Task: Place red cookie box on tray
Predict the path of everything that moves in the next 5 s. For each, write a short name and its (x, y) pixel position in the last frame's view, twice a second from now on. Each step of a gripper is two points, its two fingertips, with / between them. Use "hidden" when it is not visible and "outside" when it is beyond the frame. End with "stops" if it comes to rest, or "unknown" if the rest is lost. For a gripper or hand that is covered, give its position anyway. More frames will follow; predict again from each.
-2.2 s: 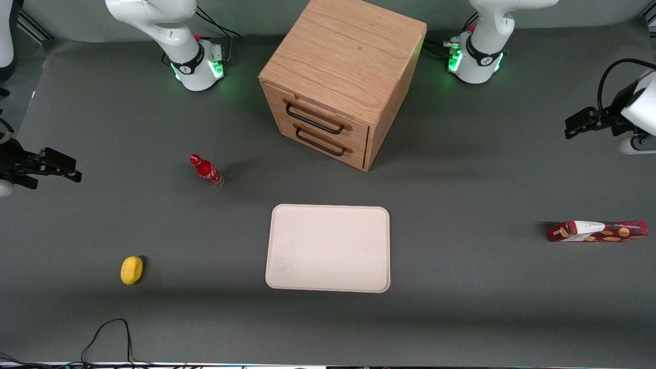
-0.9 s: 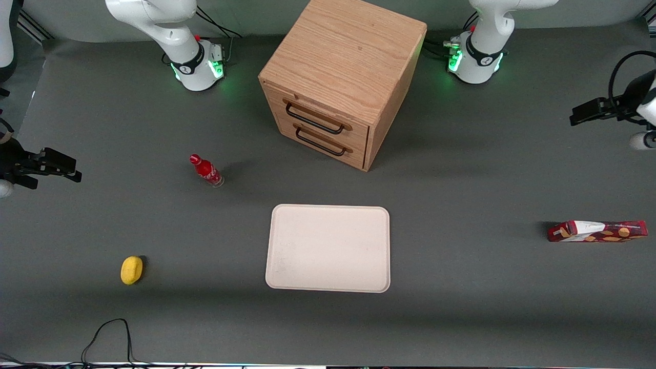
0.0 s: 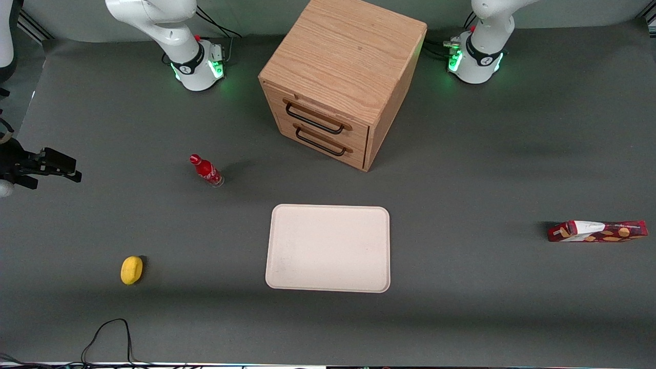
red cookie box: (598, 232) (598, 232) (598, 232) (598, 232) (598, 232) (598, 232) (597, 234) (597, 236) (608, 212) (605, 191) (596, 174)
gripper: outside outside outside (623, 213)/(636, 244) (603, 219)/(613, 249) (592, 219)/(601, 247) (597, 230)/(600, 239) (598, 234)/(599, 237) (615, 217)/(616, 220) (648, 149)/(650, 153) (626, 150)/(628, 153)

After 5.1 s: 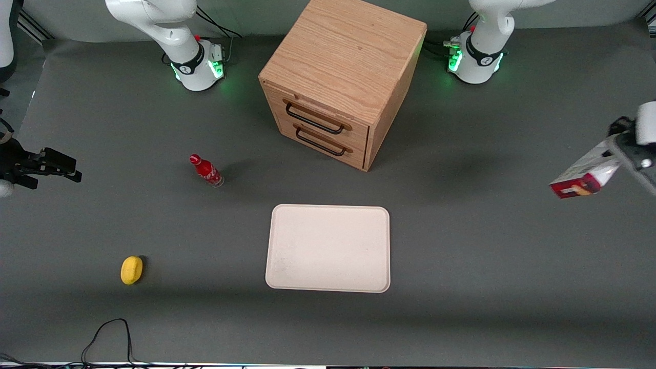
red cookie box: (593, 169) (526, 196) (459, 222) (392, 249) (386, 251) (380, 251) (375, 251) (375, 251) (361, 252) (355, 252) (355, 252)
gripper: (602, 155)/(605, 158) (489, 187)/(493, 188) (406, 236)/(409, 236) (383, 246)/(385, 246) (377, 248)/(380, 248) (372, 247)/(385, 247) (364, 246)/(393, 246) (386, 239)/(418, 239) (479, 225)/(517, 229) (567, 196)/(609, 197) (552, 173)/(593, 173)

